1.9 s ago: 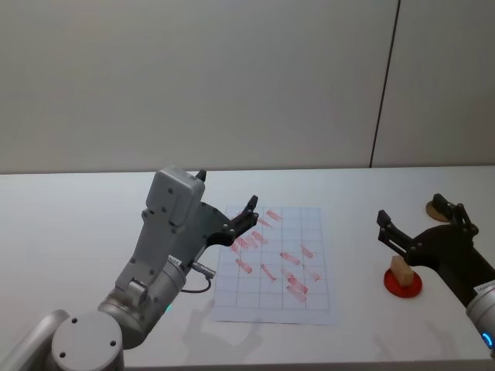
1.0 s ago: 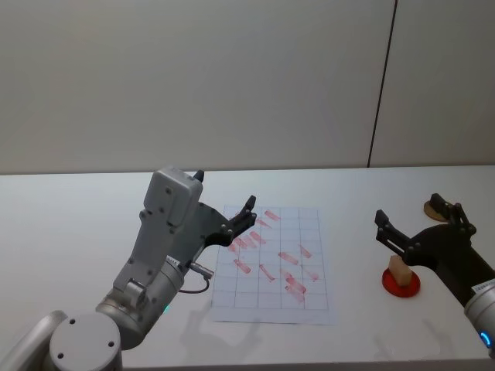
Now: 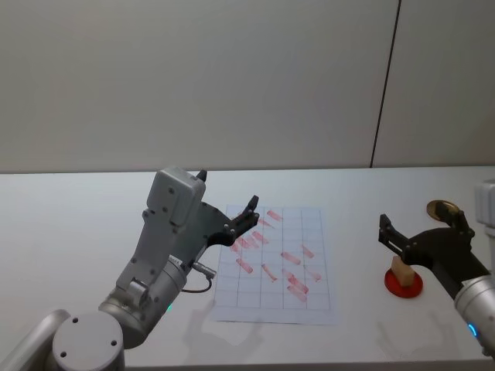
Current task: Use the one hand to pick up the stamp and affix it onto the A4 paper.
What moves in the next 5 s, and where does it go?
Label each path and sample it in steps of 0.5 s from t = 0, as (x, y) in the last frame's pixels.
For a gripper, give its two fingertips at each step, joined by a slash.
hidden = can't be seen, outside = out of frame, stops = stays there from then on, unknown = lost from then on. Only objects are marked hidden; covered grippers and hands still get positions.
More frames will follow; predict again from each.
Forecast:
wooden stamp: (401, 271) (401, 271) (401, 271) (401, 271) (401, 271) (401, 271) (402, 271) (407, 273) (410, 272) (398, 247) (360, 226)
robot's right gripper: (381, 221)/(433, 208) (391, 230)/(441, 220) (397, 249)/(444, 240) (397, 264)/(443, 257) (392, 269)/(436, 262) (388, 270)/(420, 264) (396, 272)/(408, 270) (402, 276)/(412, 274) (404, 278)/(414, 276) (396, 253)/(406, 251) (356, 222)/(366, 218)

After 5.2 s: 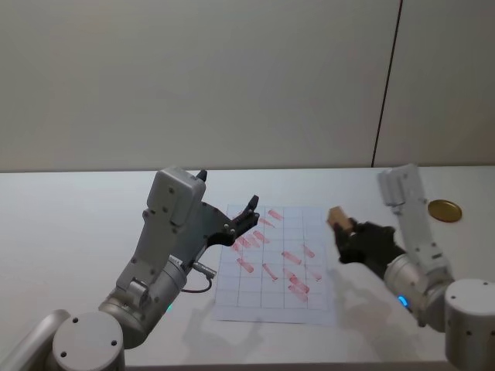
wooden stamp: (340, 223) (317, 255) (318, 276) (320, 288) (318, 293) (317, 297) (317, 280) (318, 258) (325, 231) (357, 220) (394, 232)
robot's right gripper: (336, 227)/(345, 224) (310, 263)/(319, 258) (313, 282)/(322, 277) (316, 296)/(325, 292) (314, 303)/(323, 299) (314, 307)/(322, 303) (315, 309)/(324, 304) (315, 284)/(324, 280) (316, 235)/(326, 232) (351, 224)/(361, 221) (391, 237)/(401, 235)

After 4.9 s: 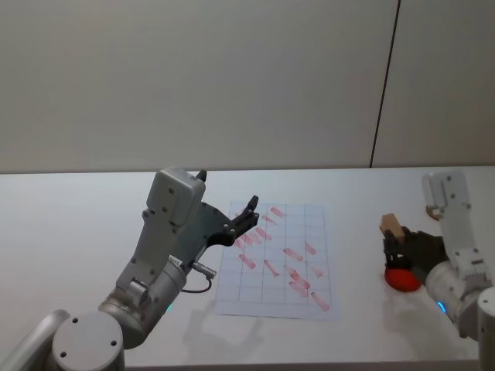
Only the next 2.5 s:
wooden stamp: (392, 230) (401, 242) (402, 255) (401, 266) (402, 266) (405, 267)
robot's right gripper: (386, 235)/(397, 232) (399, 246)/(409, 244) (396, 260)/(406, 257) (395, 267)/(411, 264) (385, 257)/(421, 249) (381, 226)/(426, 214)

